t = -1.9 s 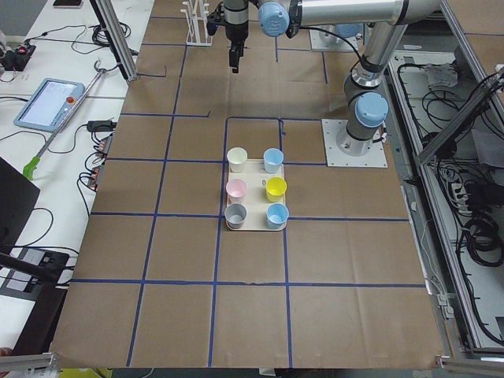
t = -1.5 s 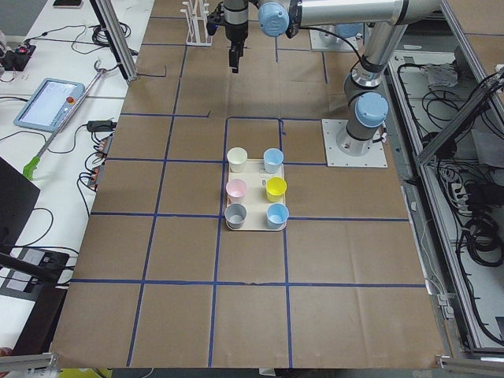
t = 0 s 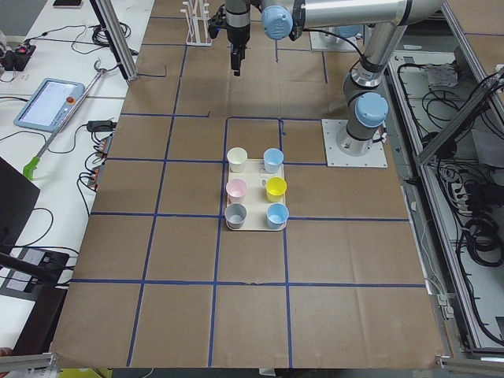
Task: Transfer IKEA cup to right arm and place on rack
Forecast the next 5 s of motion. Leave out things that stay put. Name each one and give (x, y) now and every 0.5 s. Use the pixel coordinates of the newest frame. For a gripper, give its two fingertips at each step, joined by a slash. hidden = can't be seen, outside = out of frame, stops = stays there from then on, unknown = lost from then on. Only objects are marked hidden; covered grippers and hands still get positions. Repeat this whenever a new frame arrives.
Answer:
cream plastic cup: (237, 159) (237, 159) (237, 159) (237, 159) (237, 159) (237, 160) (237, 161) (228, 142) (215, 116) (204, 91) (203, 74)
robot's left gripper: (238, 78)/(242, 63) (238, 110)/(242, 92) (238, 136)/(242, 118) (241, 149)/(244, 131) (238, 158)/(241, 140) (237, 161)/(239, 143) (238, 157)/(239, 149) (237, 151)/(237, 151) (229, 133)/(229, 133) (208, 83)/(208, 83) (201, 57)/(202, 57)
robot's right gripper: outside outside outside outside outside outside outside outside outside (233, 6)/outside (221, 12)/(230, 15)

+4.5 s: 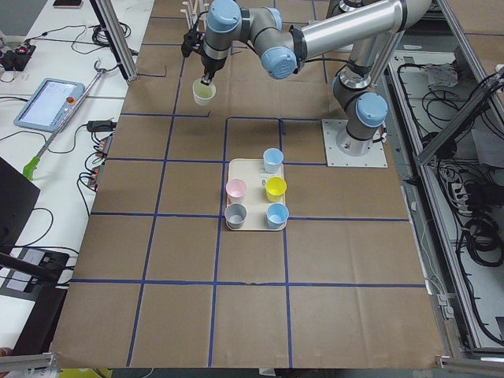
cream plastic cup: (204, 92) (203, 75) (202, 59) (202, 46) (206, 40) (209, 37) (212, 33) stops
robot's left gripper: (209, 87)/(209, 86) (201, 59)/(202, 58) (206, 45)/(206, 45) (213, 41)/(213, 41) (216, 36)/(216, 36) (220, 33)/(220, 33) (223, 31)/(223, 30) (223, 30)/(224, 30) (223, 30)/(224, 30) (222, 29)/(223, 28) (218, 31)/(224, 26)
robot's right gripper: (235, 5)/outside (222, 12)/(230, 14) (223, 8)/(233, 21) (222, 0)/(233, 19) (219, 10)/(230, 27) (211, 17)/(223, 33) (207, 21)/(218, 38) (205, 24)/(217, 41) stops

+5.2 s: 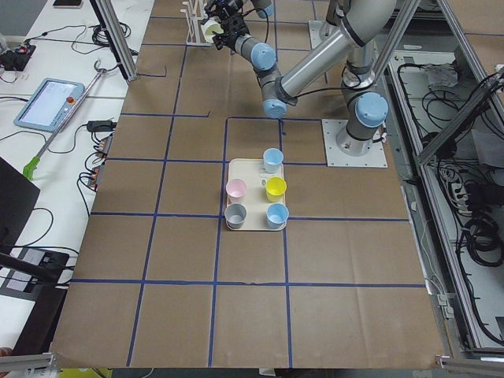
cream plastic cup: (212, 31) (203, 19) (194, 9) (188, 6) (182, 2) (179, 2) (180, 4) (183, 10) (186, 17) stops
robot's left gripper: (216, 32)/(224, 27) (207, 40)/(219, 31) (201, 54)/(213, 41) (193, 81)/(200, 62) (200, 88)/(203, 70) (225, 77)/(225, 60) (237, 73)/(236, 55) (254, 94)/(253, 78) (270, 123)/(269, 106) (280, 141)/(279, 122) (279, 152)/(279, 134)
robot's right gripper: (204, 27)/(213, 39) (196, 18)/(204, 30) (189, 3)/(191, 8) outside outside outside (177, 3)/outside (179, 6)/outside (181, 8)/outside (179, 1)/outside outside

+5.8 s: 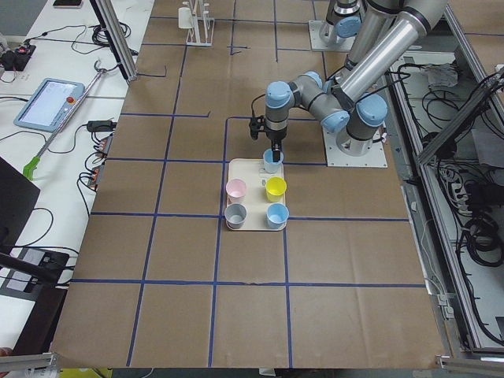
light blue plastic cup: (273, 160) (270, 160) (266, 160) (254, 155) (223, 138) (197, 115) (192, 92) (195, 71) (197, 51) (198, 42) (199, 38)
robot's left gripper: (276, 161)/(275, 143) (274, 161)/(274, 147) (272, 155)/(272, 154) (257, 149)/(257, 148) (231, 132)/(231, 132) (203, 111)/(203, 110) (192, 85)/(192, 84) (198, 66)/(199, 66) (208, 45)/(209, 45) (209, 41)/(209, 41) (207, 40)/(207, 40)
robot's right gripper: outside outside outside outside outside outside outside outside outside/(201, 1) outside/(201, 6) outside/(207, 15)

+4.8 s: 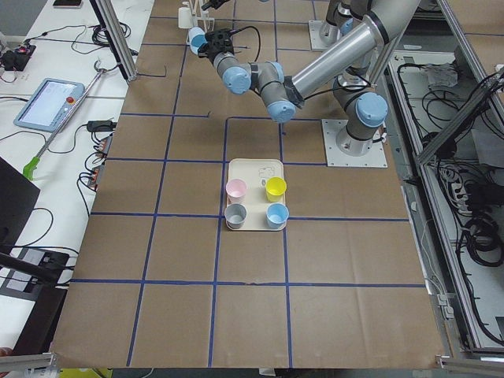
light blue plastic cup: (198, 40) (201, 35) (204, 30) (207, 27) (210, 26) stops
robot's left gripper: (209, 40)/(209, 40) (204, 37)/(204, 37) (212, 29)/(213, 29) (219, 28)/(220, 28) stops
robot's right gripper: outside/(204, 11) outside/(208, 15) outside/(210, 19) (202, 7)/(213, 25) (205, 12)/(217, 29) (206, 12)/(217, 30) (206, 12)/(217, 30) (206, 16)/(218, 34) stops

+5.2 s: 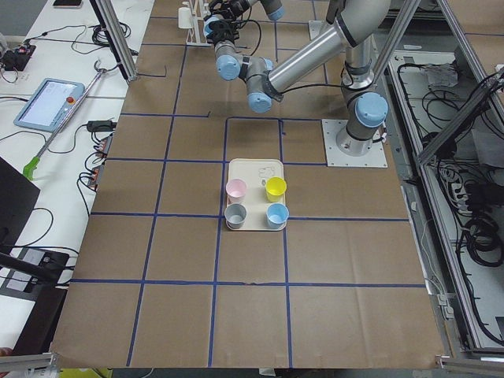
robot's left gripper: (222, 28)/(222, 28) (221, 27)/(221, 27) (218, 27)/(223, 26) (210, 31)/(226, 27) (199, 49)/(218, 40) (192, 79)/(208, 64) (187, 102)/(194, 82) (203, 96)/(203, 77) (227, 83)/(224, 65) (231, 74)/(230, 57) (232, 70)/(231, 54)
robot's right gripper: (206, 22)/(216, 37) (205, 22)/(214, 35) (205, 22)/(214, 35) (205, 22)/(214, 35) (204, 20)/(212, 33) (195, 3)/(202, 14) outside outside outside outside outside

